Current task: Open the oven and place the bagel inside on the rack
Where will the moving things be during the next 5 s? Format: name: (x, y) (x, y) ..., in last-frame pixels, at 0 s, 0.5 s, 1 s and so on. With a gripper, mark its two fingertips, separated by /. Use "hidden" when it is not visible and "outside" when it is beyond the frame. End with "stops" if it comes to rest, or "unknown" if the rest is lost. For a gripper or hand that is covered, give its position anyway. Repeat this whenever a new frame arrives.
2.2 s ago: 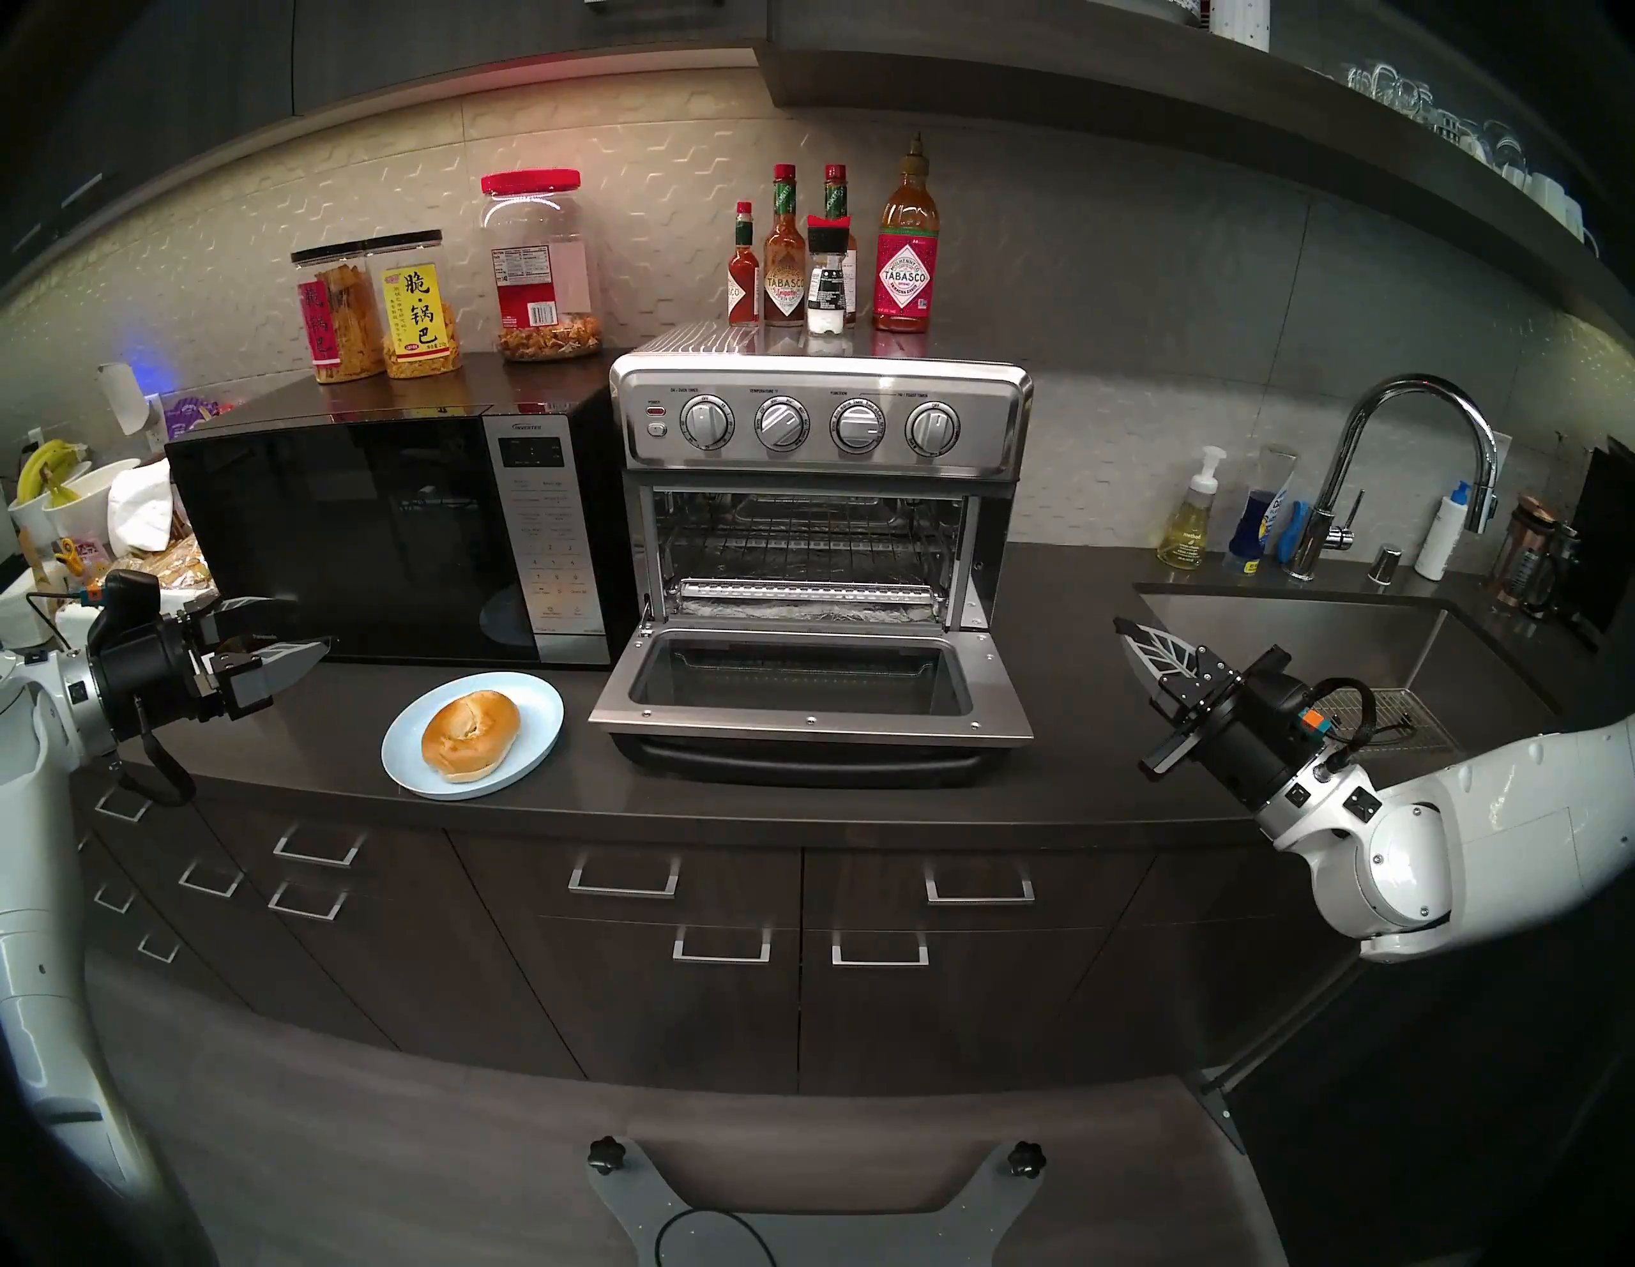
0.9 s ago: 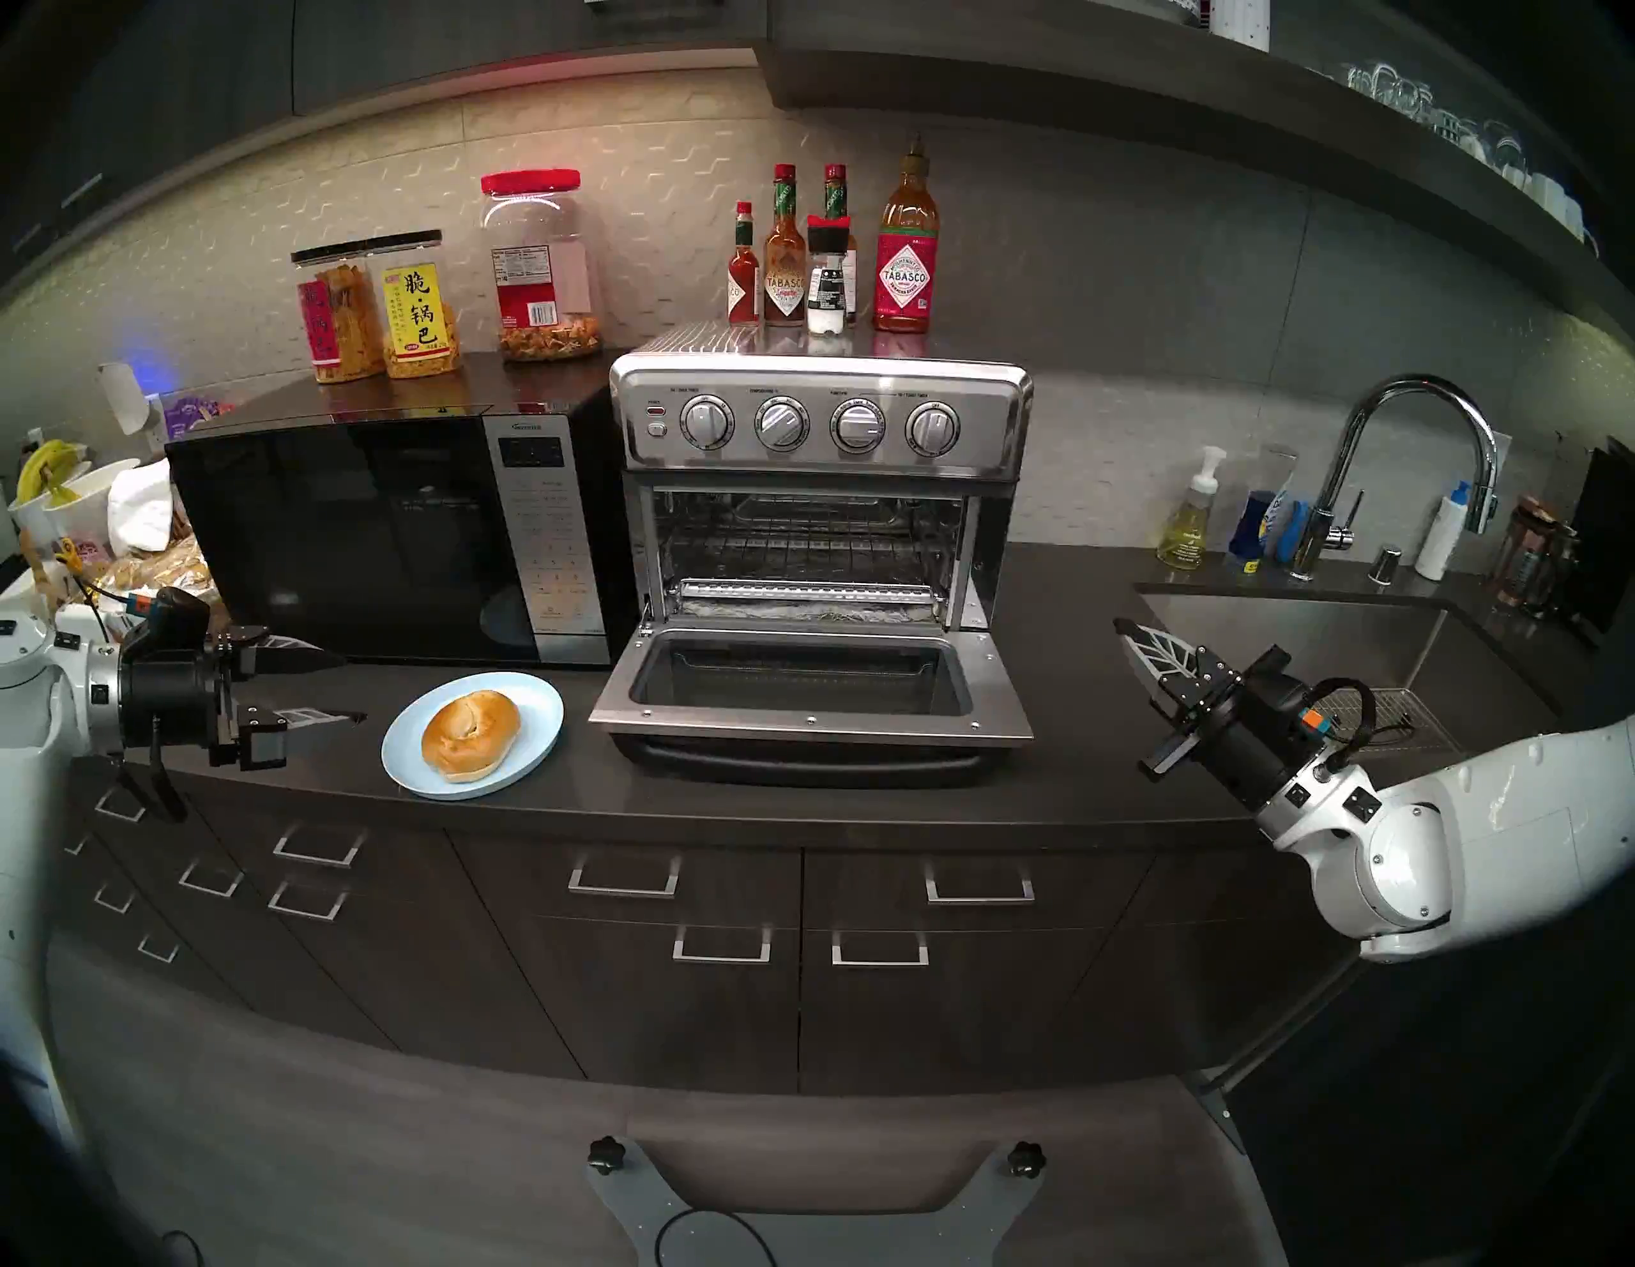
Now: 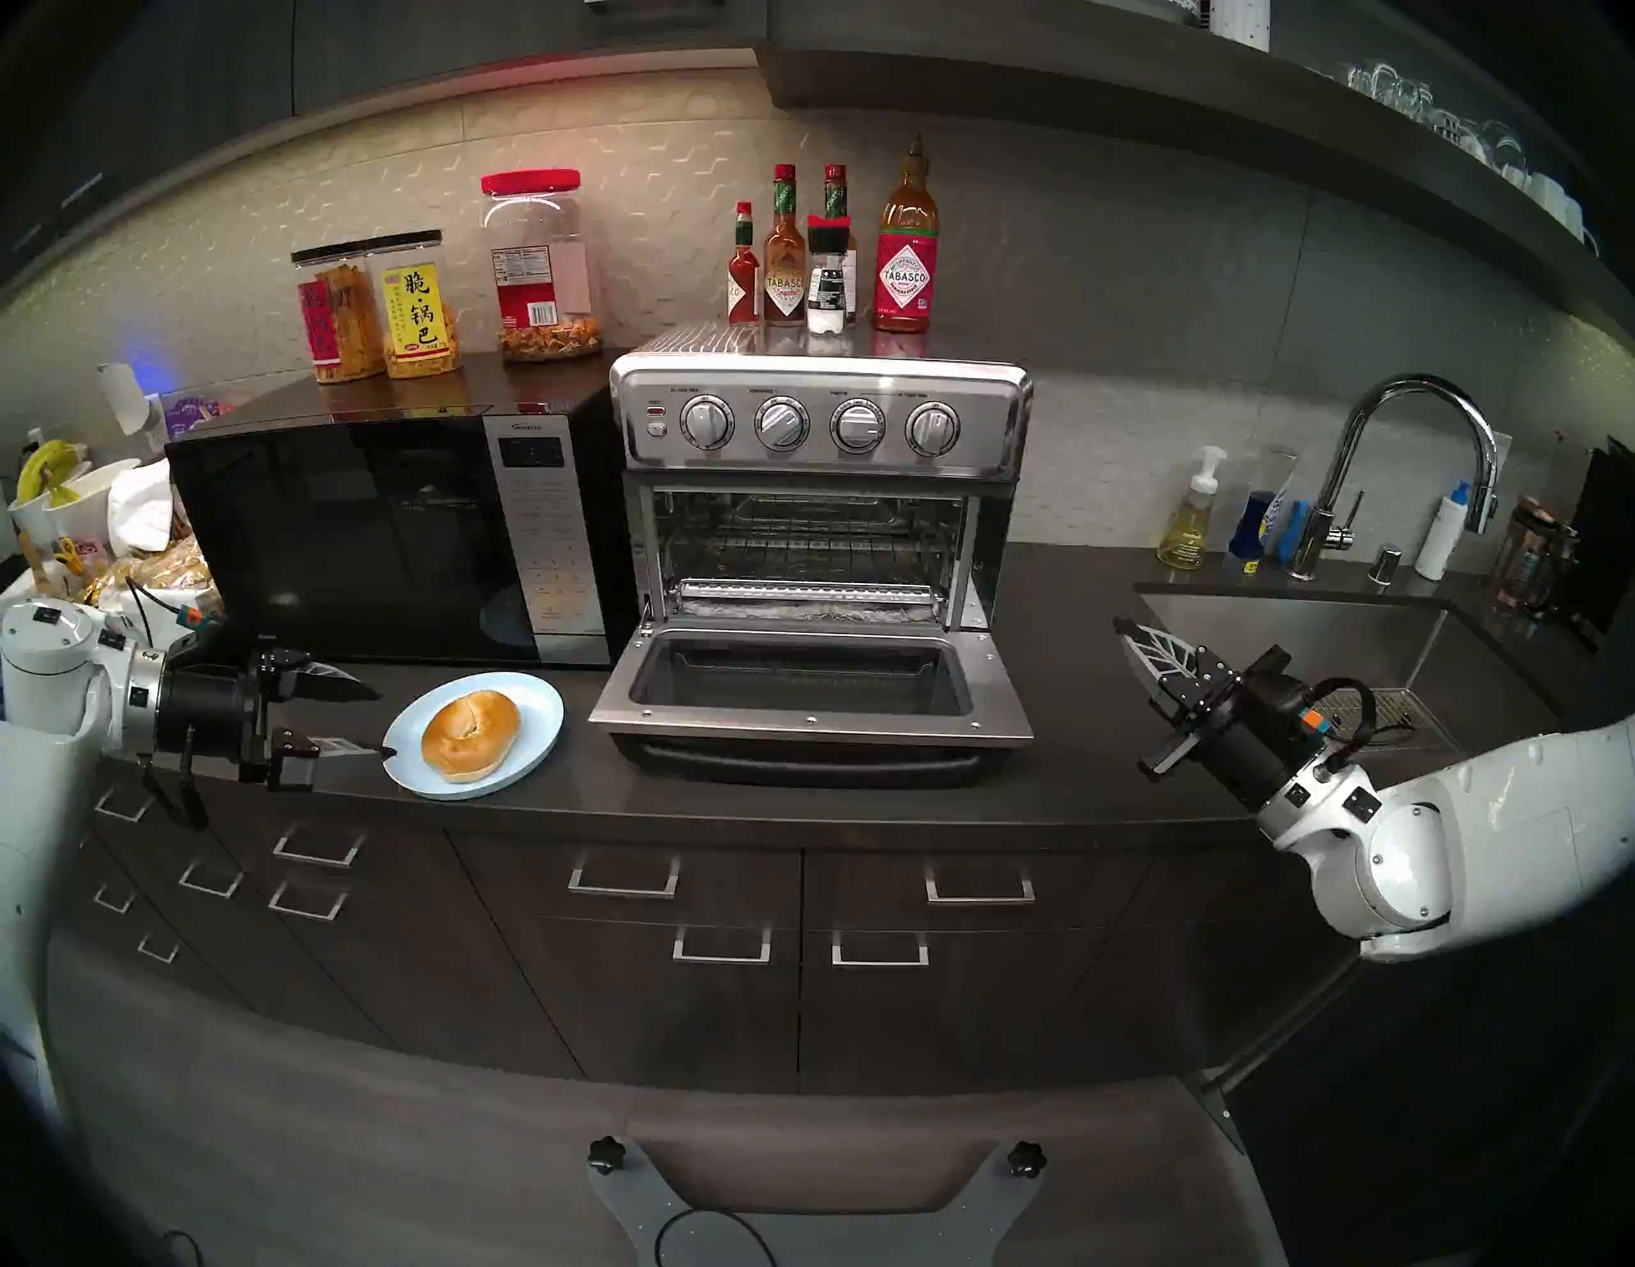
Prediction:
robot's left gripper: (376, 694)/(389, 748) (396, 699)/(412, 750) (415, 711)/(436, 757) (410, 693)/(434, 737) (444, 701)/(470, 739) (456, 700)/(483, 737) (471, 713)/(495, 752) (471, 718)/(498, 756) (471, 720)/(496, 760) stops

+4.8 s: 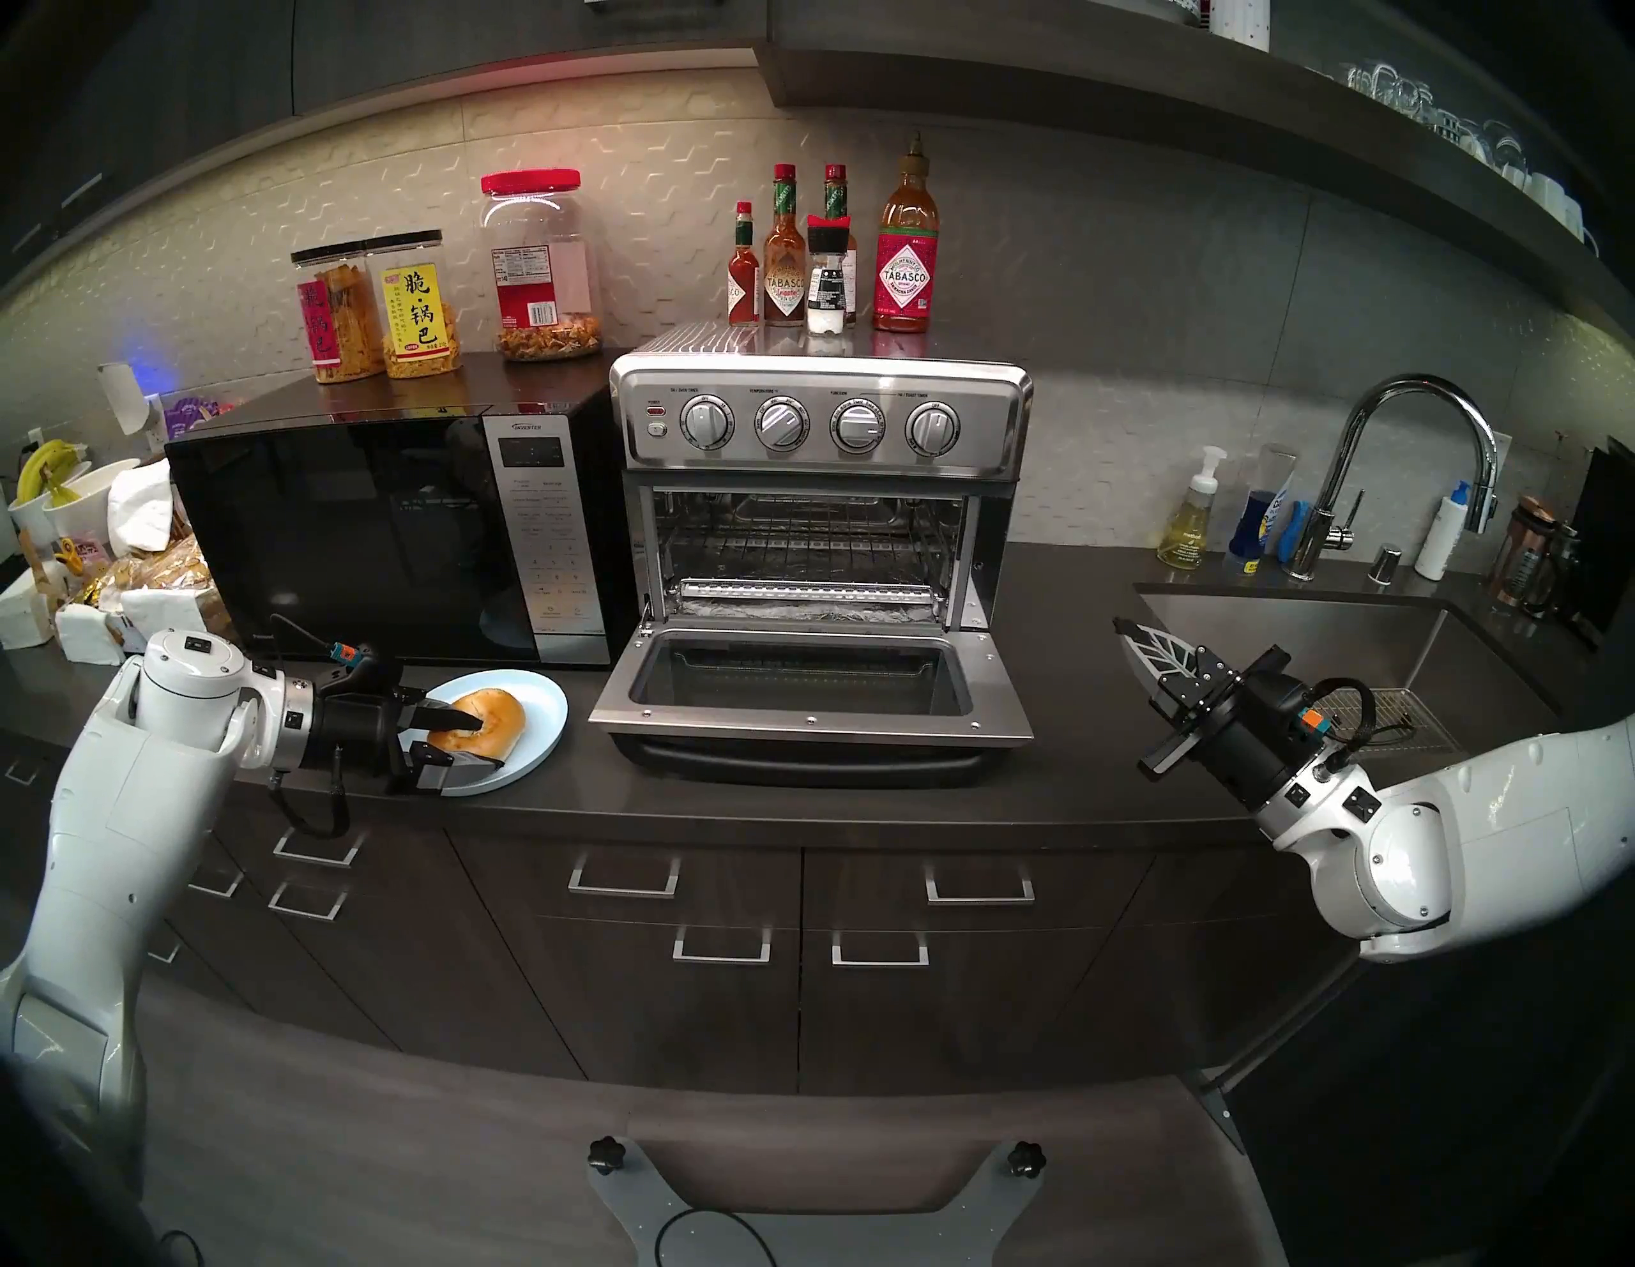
bagel: (475, 731) (477, 735) (477, 736) (473, 738) (473, 733) (470, 715) (472, 684) (486, 652) (525, 643) (569, 645) (606, 627)
robot's left gripper: (480, 724)/(501, 763) (485, 733)/(498, 760) (488, 741)/(495, 755) (485, 740)/(491, 752) (482, 728)/(487, 738) (481, 710)/(485, 721) (480, 684)/(484, 694) (488, 638)/(492, 649) (531, 639)/(535, 650) (578, 643)/(582, 653) (624, 617)/(628, 628)

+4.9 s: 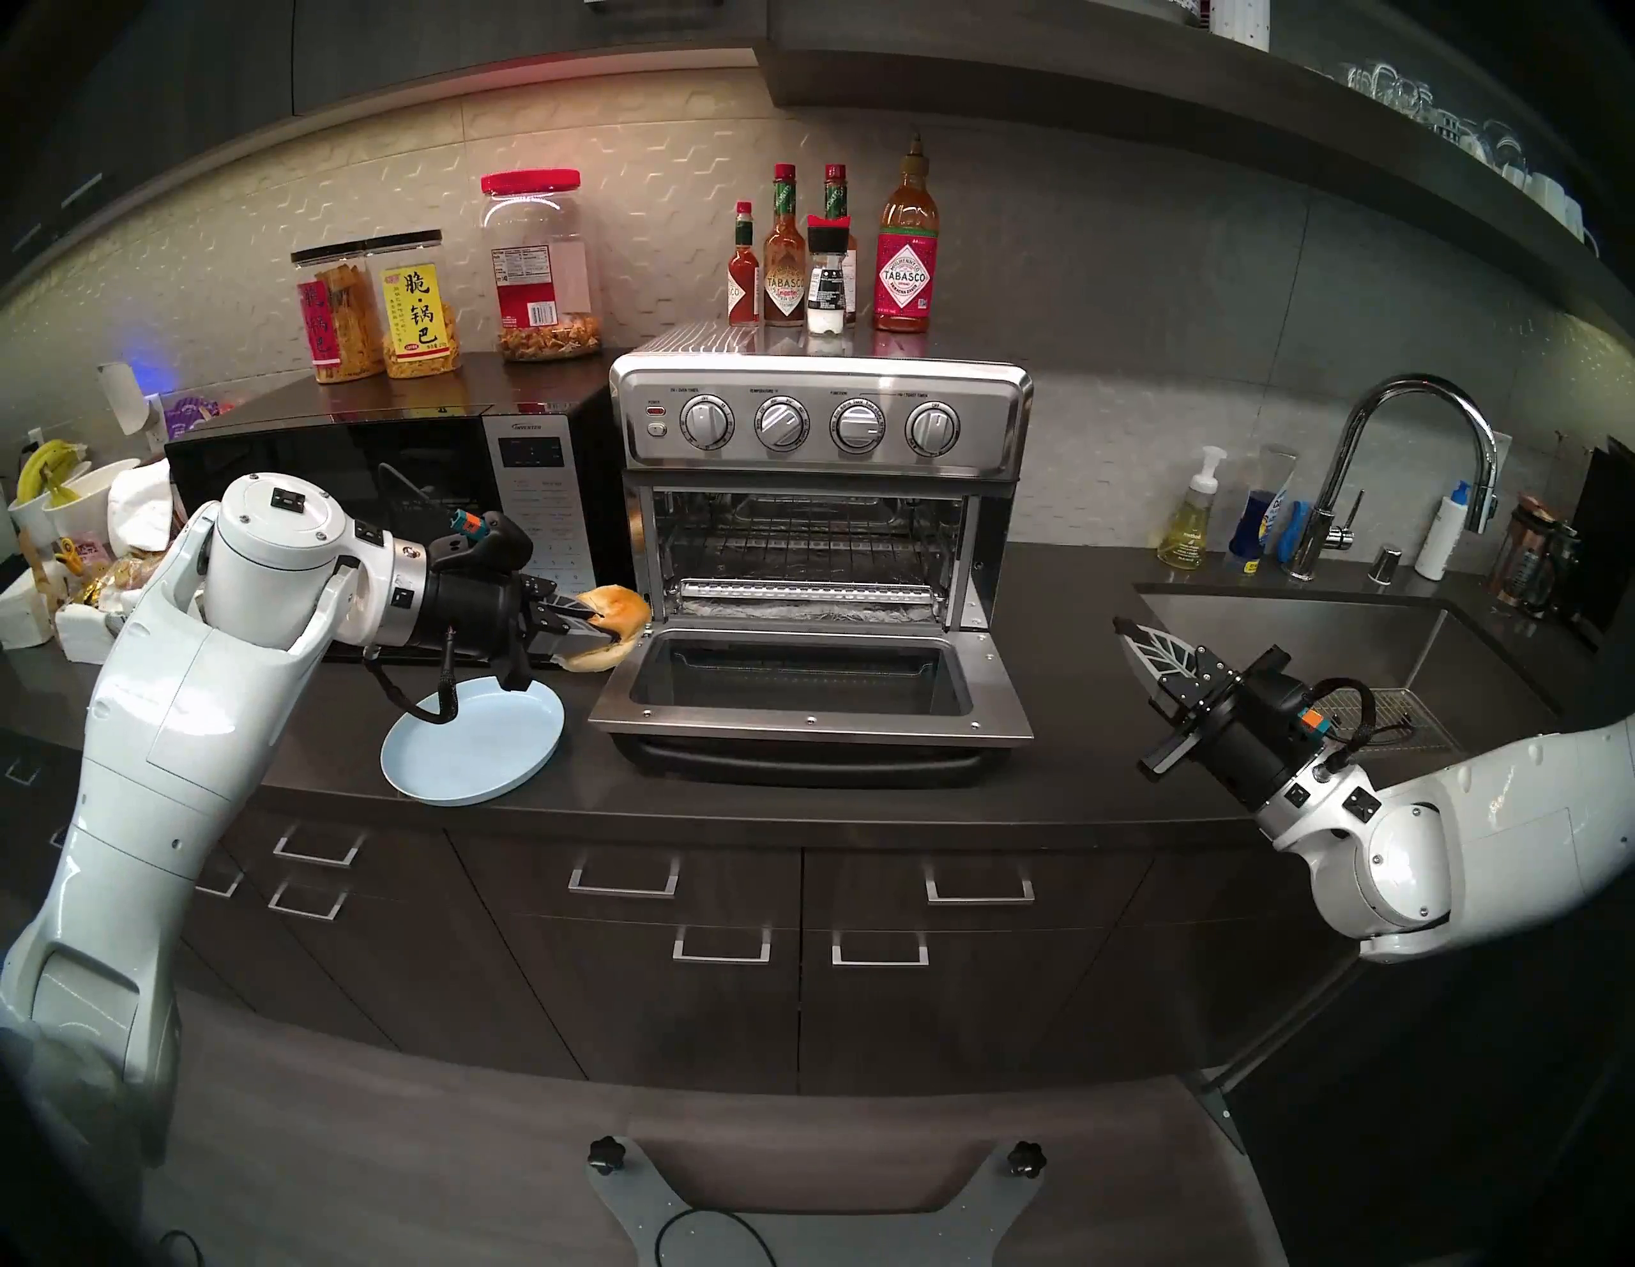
bagel: (598, 628) (641, 621) (692, 613) (731, 603) (759, 585) (787, 554) (772, 572) (784, 570) (794, 566) stops
robot's left gripper: (611, 623)/(615, 633) (655, 615)/(659, 624) (705, 606)/(709, 615) (748, 596)/(751, 604) (779, 568)/(782, 576) (801, 544)/(805, 552) (784, 568)/(787, 576) (804, 567)/(806, 576) (817, 563)/(819, 573) (821, 555)/(824, 564) (824, 553)/(827, 562)

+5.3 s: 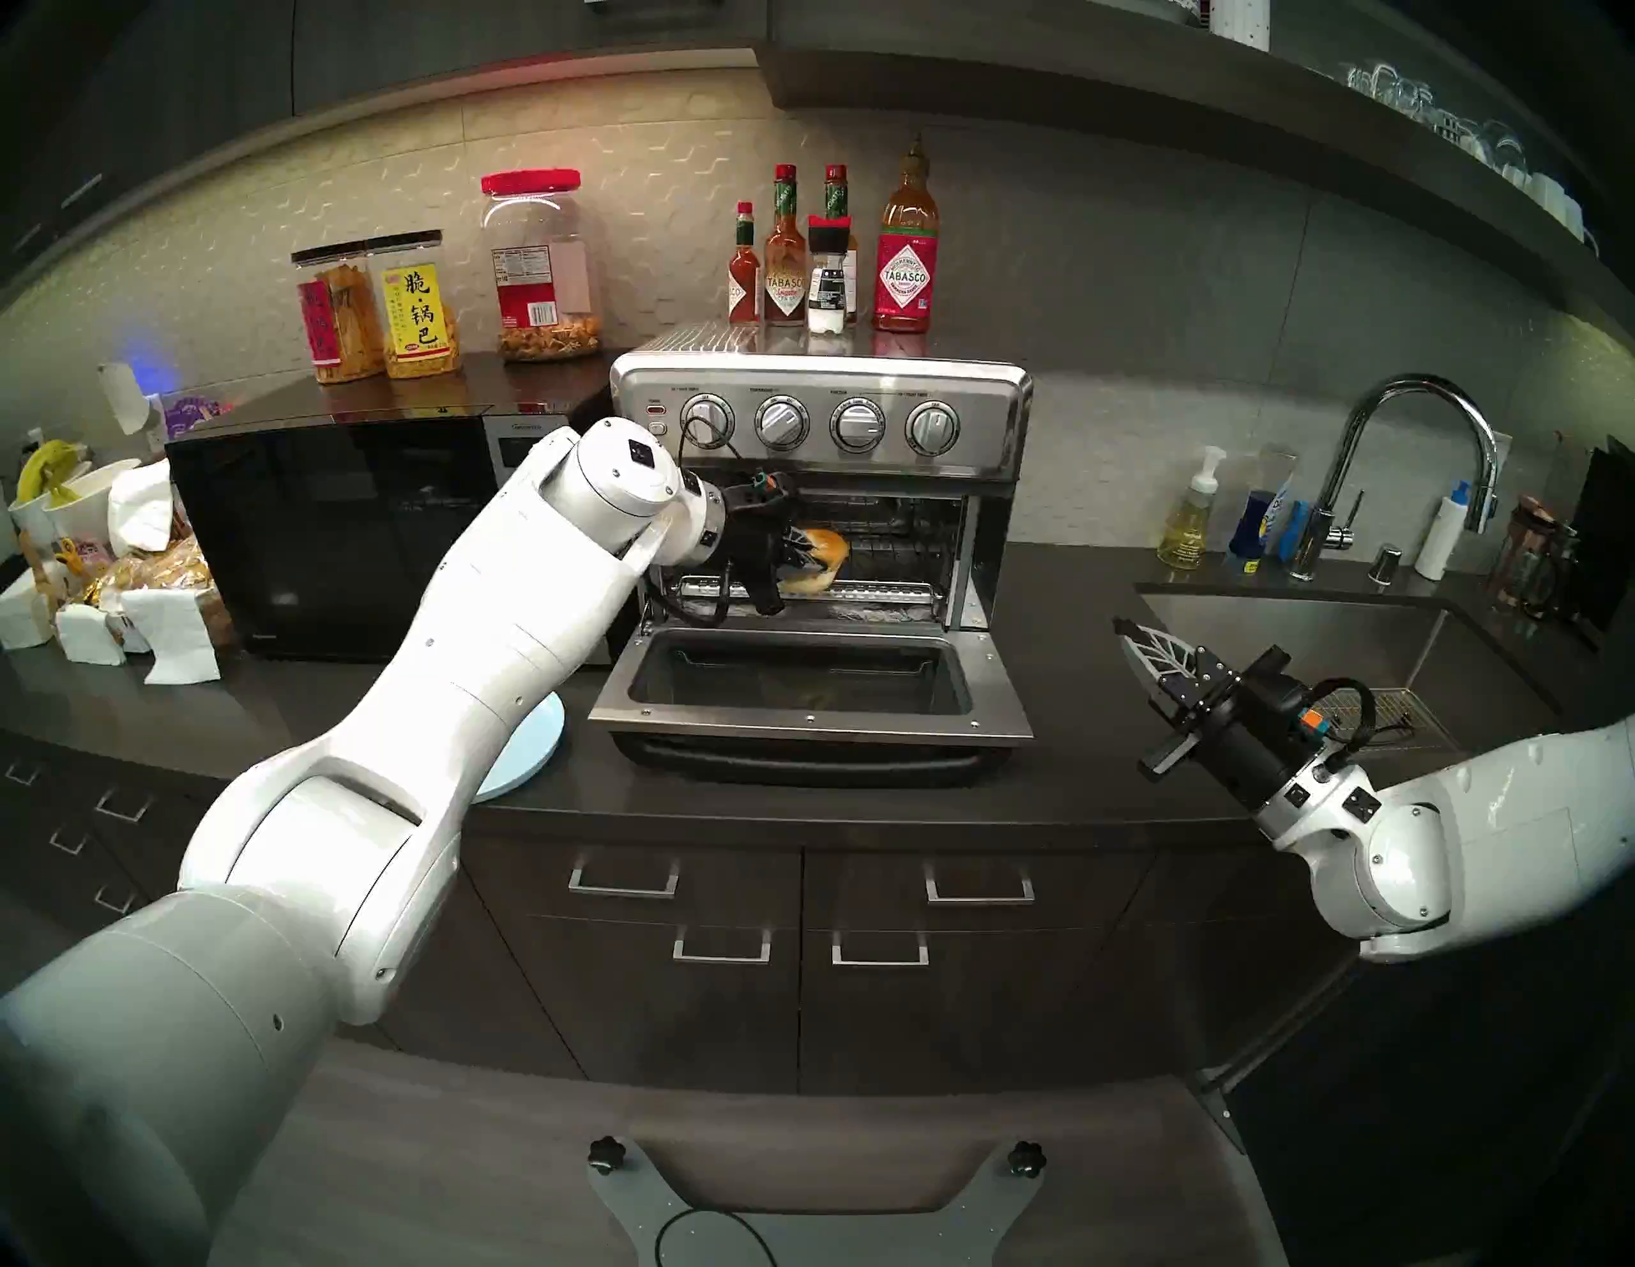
robot's left gripper: (822, 552)/(825, 561) (818, 548)/(821, 557) (811, 526)/(826, 573) (811, 526)/(826, 572) (811, 526)/(826, 572) (812, 520)/(827, 570) (823, 492)/(843, 550) (826, 467)/(850, 527) (801, 449)/(831, 516) (727, 458)/(767, 529) (630, 472)/(687, 531)

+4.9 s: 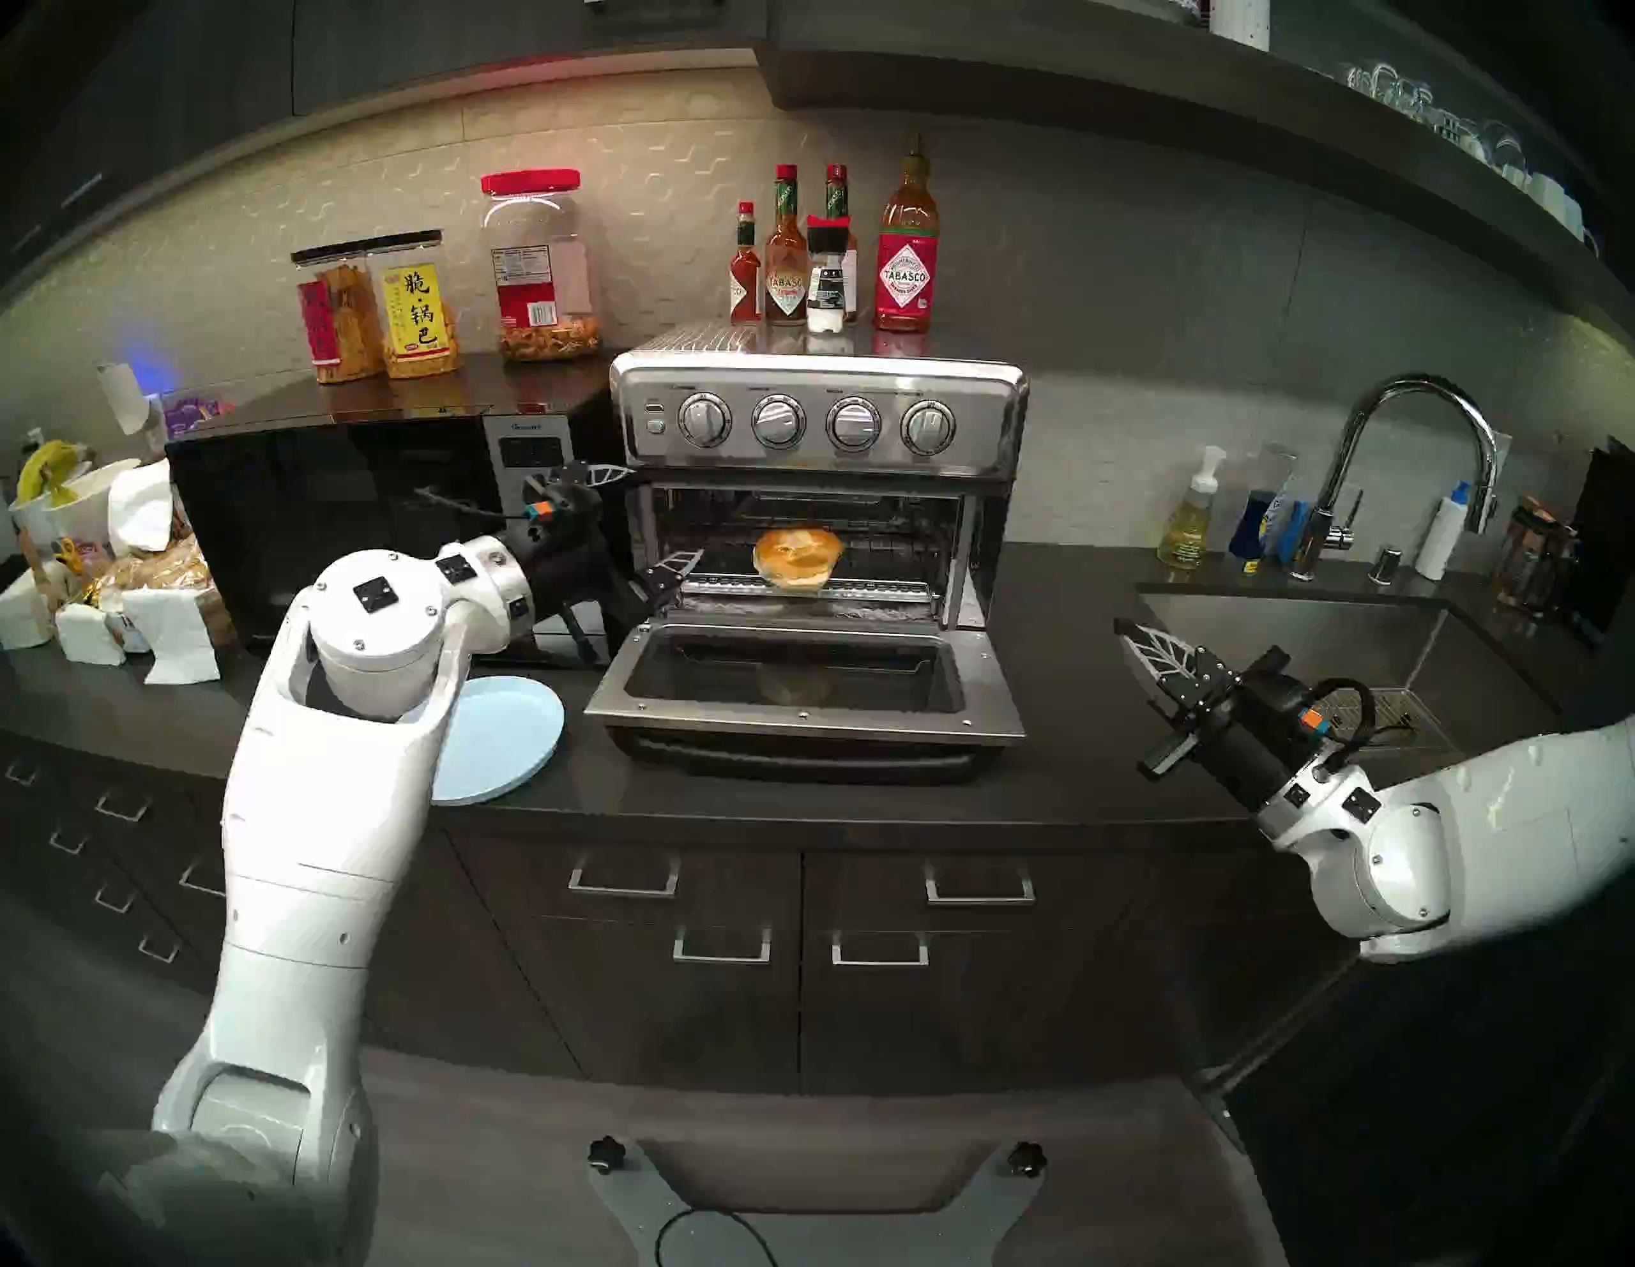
robot's left gripper: (652, 474)/(705, 536) (524, 488)/(593, 540) (482, 564)/(554, 613) (467, 566)/(544, 618) stops
robot's right gripper: (1121, 628)/(1119, 630) (1121, 628)/(1119, 630) (1121, 628)/(1119, 630) (1121, 628)/(1119, 630) (1121, 628)/(1119, 630) (1121, 628)/(1119, 630) (1121, 628)/(1119, 630) (1159, 600)/(1094, 656) (1097, 665)/(1095, 668) (1029, 656)/(1027, 659) (935, 668)/(933, 671)

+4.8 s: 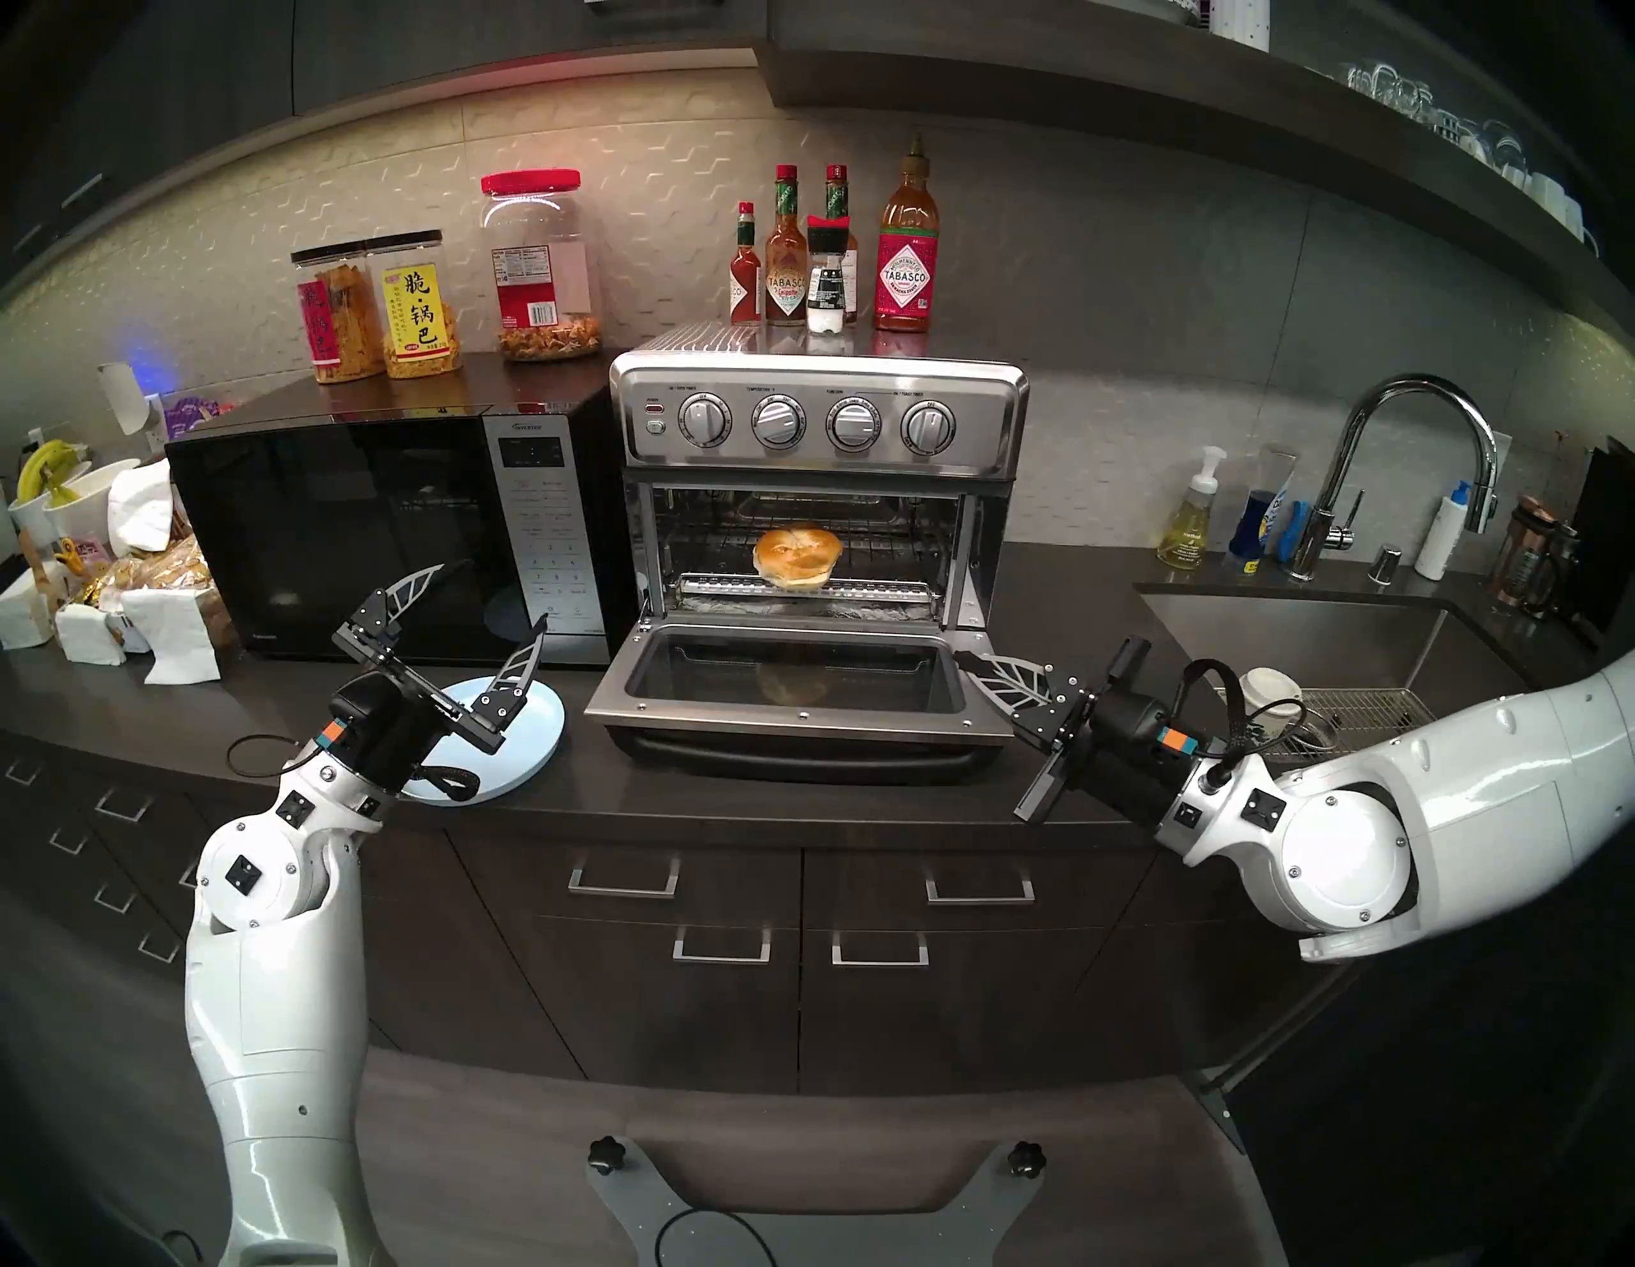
robot's right gripper: (965, 661)/(963, 664) (903, 661)/(901, 664) (842, 665)/(840, 668) (808, 671)/(806, 674) (789, 666)/(787, 669) (783, 643)/(781, 646) (772, 638)/(770, 641) (772, 629)/(770, 631) (775, 617)/(773, 619) (776, 606)/(774, 608) (784, 596)/(782, 598)

